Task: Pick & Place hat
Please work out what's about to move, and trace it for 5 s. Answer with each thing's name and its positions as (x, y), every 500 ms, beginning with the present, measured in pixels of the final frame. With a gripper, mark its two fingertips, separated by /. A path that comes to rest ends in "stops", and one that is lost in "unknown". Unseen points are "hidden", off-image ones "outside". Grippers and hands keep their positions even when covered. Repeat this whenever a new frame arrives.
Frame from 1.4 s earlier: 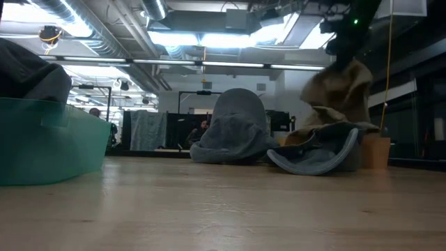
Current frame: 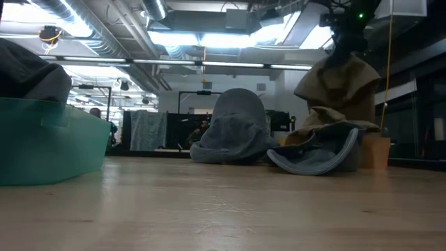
tan cap: (341, 93) (339, 101) (338, 108) (338, 112) (335, 113) (337, 116) (341, 122) stops
robot's left gripper: outside outside outside outside outside outside outside outside (213, 20)/(213, 20) (189, 20)/(189, 19) (179, 35)/(179, 35)
robot's right gripper: (330, 66)/(329, 66) (335, 78)/(334, 78) (336, 84)/(336, 83) (335, 101)/(335, 100) (321, 101)/(321, 100) (326, 107)/(326, 107) (329, 125)/(330, 123) (325, 99)/(329, 101) (277, 64)/(282, 70) (252, 91)/(259, 86) (248, 97)/(256, 94)

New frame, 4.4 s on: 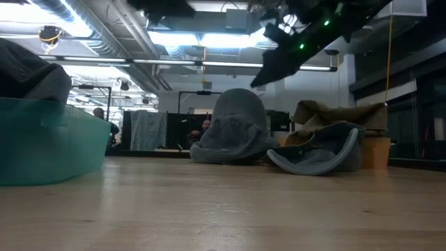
gray cap: (235, 130) (235, 130) (233, 131) (229, 116) (225, 75) (221, 54) (218, 45) (214, 37) (211, 29) (210, 21) (206, 17)
robot's left gripper: (196, 14)/(196, 14) (179, 34)/(179, 34) (179, 35)/(179, 35) (179, 35)/(179, 34) (170, 36)/(172, 30) (176, 59)/(186, 40) (182, 64)/(194, 47) (184, 60)/(196, 43) (192, 45)/(197, 37) (195, 21)/(196, 20) outside
robot's right gripper: (251, 86)/(258, 84) (249, 97)/(257, 92) (246, 98)/(250, 99) (242, 92)/(242, 93) (251, 30)/(251, 30) (257, 4)/(257, 4) outside outside outside outside (258, 17)/(259, 21)

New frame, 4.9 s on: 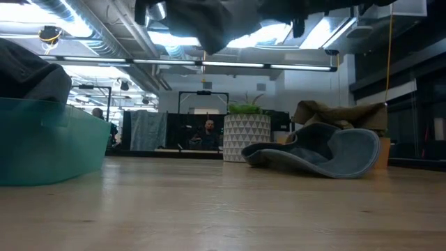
gray cap: (209, 15) (195, 26) (182, 36) (170, 44) (164, 42) (156, 45) (142, 61) (122, 57) (129, 55) (135, 49) (151, 47)
robot's left gripper: outside outside outside (181, 7)/(182, 6) (179, 5)/(180, 4) (178, 5)/(178, 4) (170, 23)/(171, 23) (147, 8)/(147, 7) (153, 9)/(154, 8) outside outside
robot's right gripper: (257, 10)/(257, 13) (263, 38)/(268, 45) (257, 30)/(261, 41) outside/(224, 1) (187, 23)/(192, 22) (190, 29)/(179, 32) (206, 61)/(192, 66) (205, 79)/(199, 81) (158, 4)/(168, 17) outside/(166, 7) (165, 8)/(165, 8)

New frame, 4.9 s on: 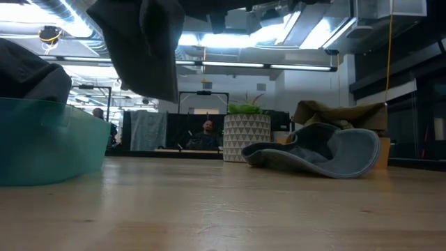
gray cap: (139, 44) (195, 58) (241, 71) (249, 74) (252, 77) (252, 77) (259, 75) (249, 63) (202, 52) (155, 64) (137, 89)
translucent green bin: (49, 141) (49, 141) (49, 141) (49, 141) (52, 141) (71, 142) (97, 144) (112, 145) stops
dark gray cap: (28, 94) (28, 94) (28, 94) (28, 94) (34, 97) (68, 109) (113, 117) (136, 119) stops
robot's left gripper: outside outside (73, 44)/(72, 44) outside outside (52, 148)/(52, 148) (140, 151)/(140, 151) (173, 113)/(173, 113) (165, 16)/(165, 16) (168, 1)/(168, 1) (170, 5)/(171, 5)
robot's right gripper: (161, 3)/(161, 4) (205, 27)/(205, 27) (244, 37)/(244, 38) (249, 42)/(249, 42) (252, 45)/(252, 45) (252, 45)/(252, 45) (258, 50)/(258, 50) (261, 30)/(261, 31) (216, 13)/(216, 13) (177, 36)/(177, 36) (169, 70)/(170, 71)

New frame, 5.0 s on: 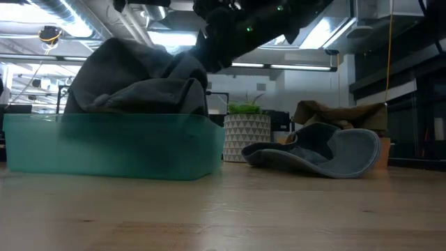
gray cap: (137, 89) (137, 93) (138, 91) (139, 89) (139, 89) (139, 89) (145, 95) (153, 102) (157, 106) (157, 103) (157, 101)
translucent green bin: (114, 145) (114, 145) (115, 145) (117, 146) (117, 146) (117, 146) (123, 146) (130, 146) (134, 147) stops
dark gray cap: (136, 119) (136, 119) (138, 119) (139, 119) (139, 119) (139, 119) (145, 120) (153, 121) (158, 122) stops
robot's left gripper: (170, 5)/(171, 5) (170, 5)/(170, 5) (172, 8)/(172, 8) (171, 11)/(171, 11) (171, 12)/(171, 12) stops
robot's right gripper: (169, 70)/(170, 71) (180, 85)/(180, 87) (190, 79)/(189, 84) (184, 52)/(185, 56) (186, 59)/(186, 59) (179, 49)/(179, 49) (157, 83)/(157, 83) (155, 124)/(156, 124) (186, 83)/(186, 84) (266, 64)/(261, 70) (323, 80)/(315, 85)

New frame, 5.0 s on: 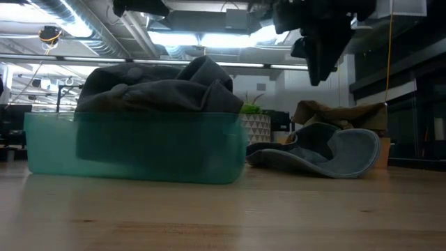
gray cap: (157, 101) (157, 101) (157, 101) (157, 101) (157, 101) (157, 101) (134, 92) (111, 84) stops
gray cap with dark lining: (316, 151) (316, 151) (316, 151) (316, 151) (318, 152) (317, 153) (280, 106) (242, 60) (238, 50) (233, 39) (232, 33)
translucent green bin: (137, 147) (137, 147) (137, 147) (137, 147) (137, 147) (137, 147) (123, 145) (110, 144) stops
dark gray cap: (160, 121) (160, 121) (160, 121) (160, 121) (160, 121) (160, 121) (116, 114) (73, 107) stops
robot's left gripper: (169, 15)/(169, 15) (167, 18)/(167, 18) (167, 19)/(167, 19) (165, 21)/(165, 21) (159, 30)/(159, 30) (159, 31)/(159, 31) (159, 30)/(159, 30) (163, 25)/(164, 25) (173, 43)/(172, 39) (196, 37)/(198, 36) (199, 26)/(200, 26)
robot's right gripper: (323, 80)/(315, 85) (332, 89)/(324, 92) (342, 103)/(338, 109) (363, 119)/(367, 124) (355, 136)/(364, 139) (348, 152)/(353, 155) (316, 114)/(316, 114) (276, 53)/(276, 53) (267, 39)/(267, 38) (258, 24)/(259, 24) (258, 24)/(259, 25)

